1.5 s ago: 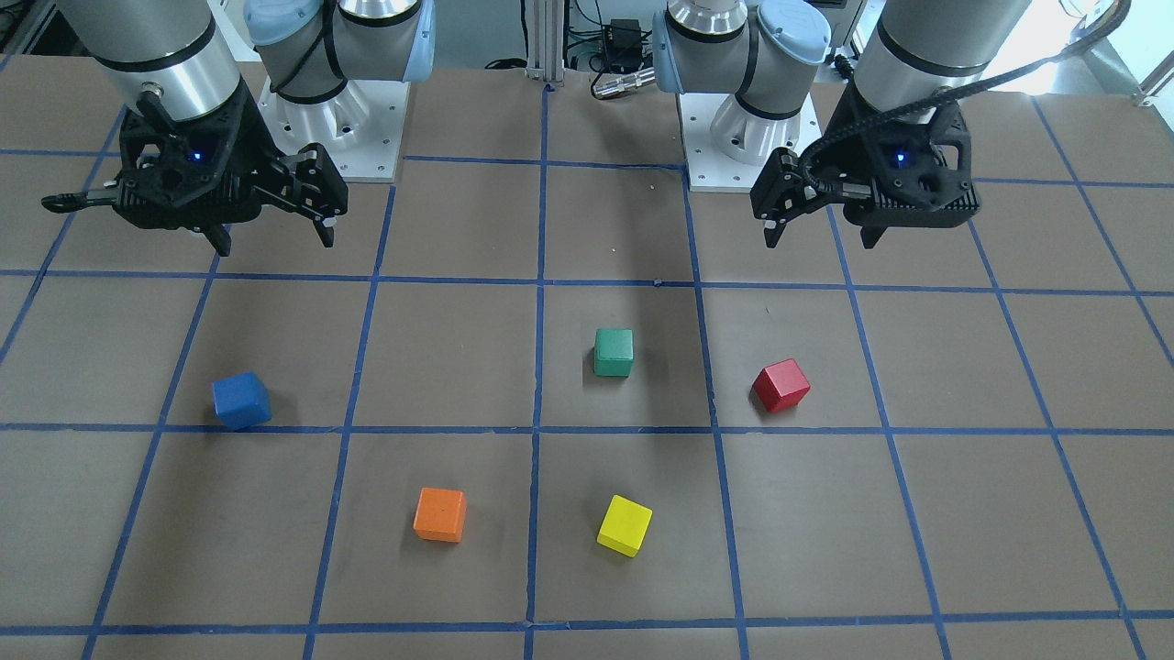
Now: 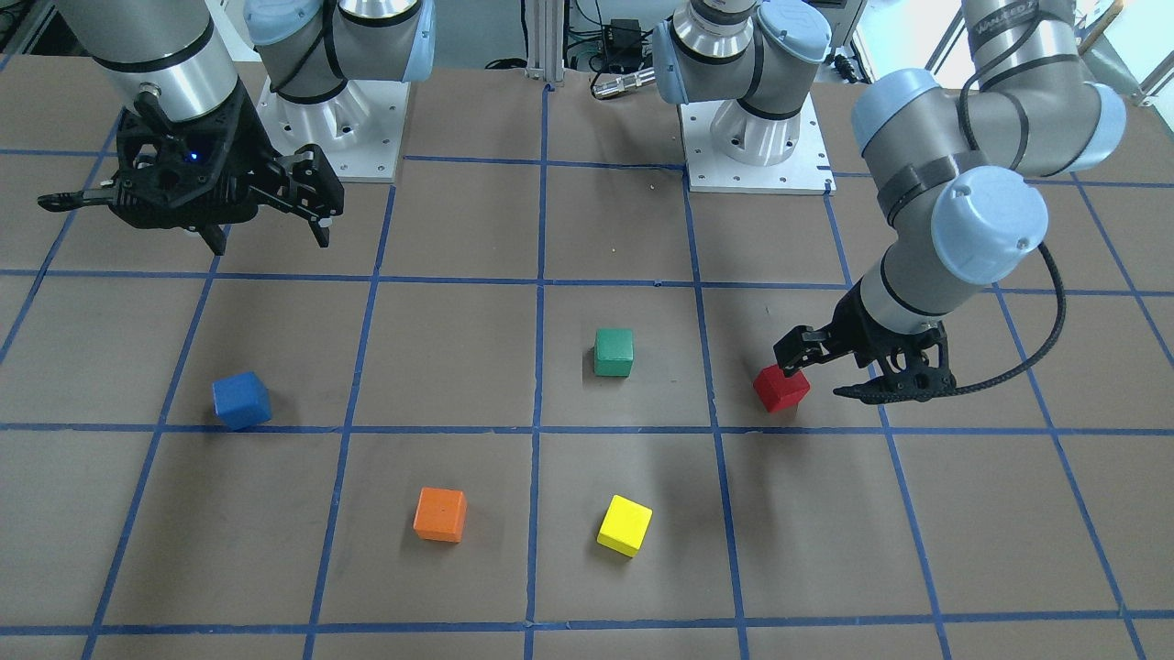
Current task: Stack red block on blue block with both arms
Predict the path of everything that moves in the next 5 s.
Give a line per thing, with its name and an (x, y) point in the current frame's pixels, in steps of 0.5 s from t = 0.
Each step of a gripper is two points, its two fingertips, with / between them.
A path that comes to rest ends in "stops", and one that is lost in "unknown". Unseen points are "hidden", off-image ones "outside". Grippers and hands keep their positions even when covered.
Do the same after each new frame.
red block: (781, 385) (782, 387) (783, 389) hidden hidden hidden hidden (543, 424) stops
robot's left gripper: (840, 367)/(778, 376) (815, 374)/(759, 383) (796, 388)/(762, 392) (750, 401)/(710, 400) (603, 396)/(563, 393) (566, 414)/(528, 410) (577, 420)/(515, 408) (694, 375)/(616, 356) (836, 256)/(752, 244) (853, 243)/(765, 234) (871, 244)/(779, 237)
robot's right gripper: (317, 236)/(220, 242) (316, 236)/(219, 242) (317, 236)/(220, 242) (315, 238)/(217, 243) (313, 238)/(215, 243) (317, 239)/(220, 244) (321, 251)/(225, 256) (350, 309)/(257, 312) (494, 375)/(414, 375) (557, 398)/(485, 399) (569, 410)/(501, 412)

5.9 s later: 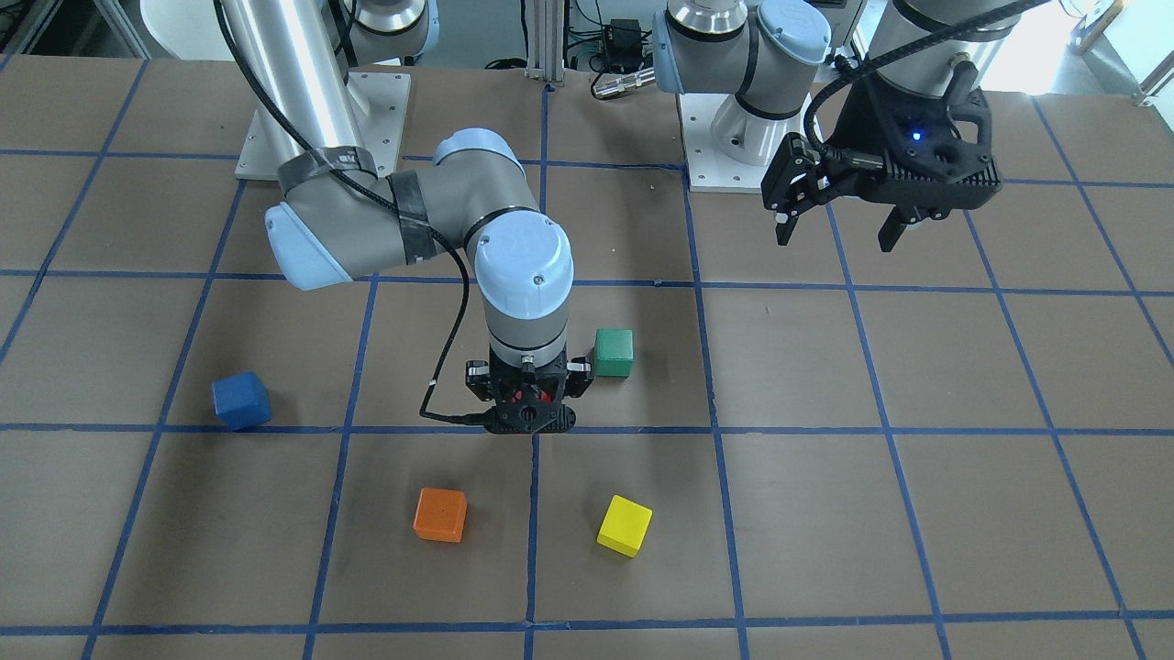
red block: (530, 401) (383, 367) (290, 363) (230, 377) (214, 382) (219, 383) stops
robot's right gripper: (545, 401)/(504, 402) (430, 360)/(382, 361) (252, 330)/(200, 339) (220, 355)/(171, 369) (226, 366)/(180, 381) (232, 365)/(188, 379) (234, 362)/(190, 376) (231, 370)/(186, 384) (233, 371)/(185, 386) (234, 359)/(156, 382) (234, 292)/(147, 307)

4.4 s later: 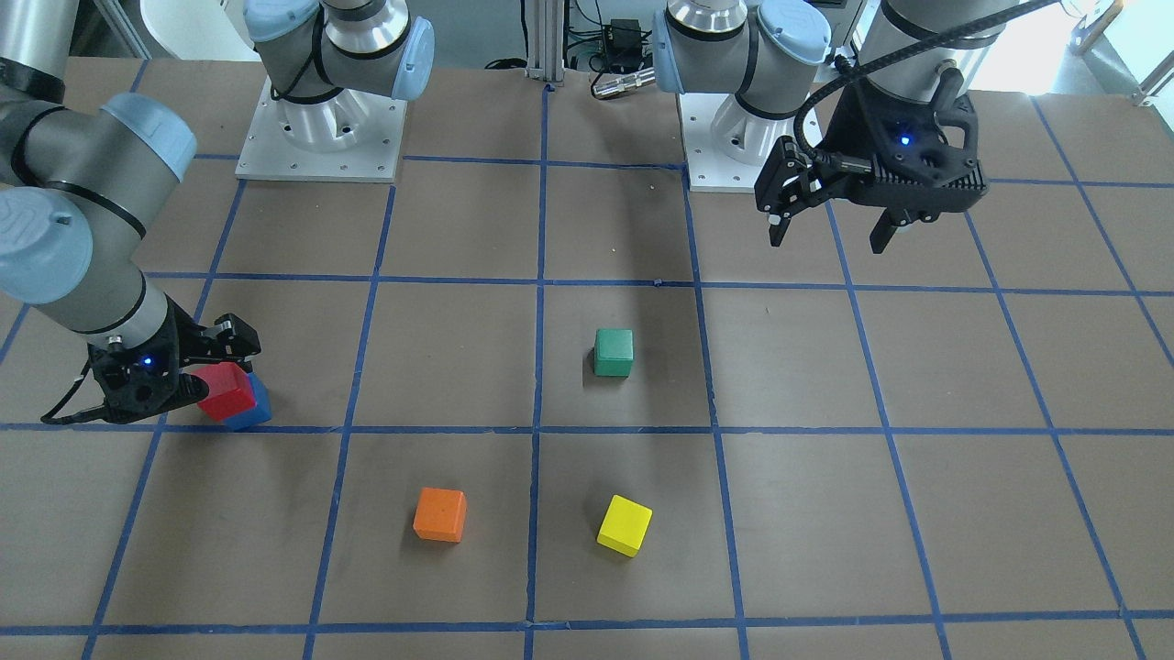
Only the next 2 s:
robot's right gripper: (237, 362)/(160, 385) (226, 304)/(140, 320) (316, 251)/(229, 257) (338, 211)/(246, 214) (329, 202)/(234, 204)

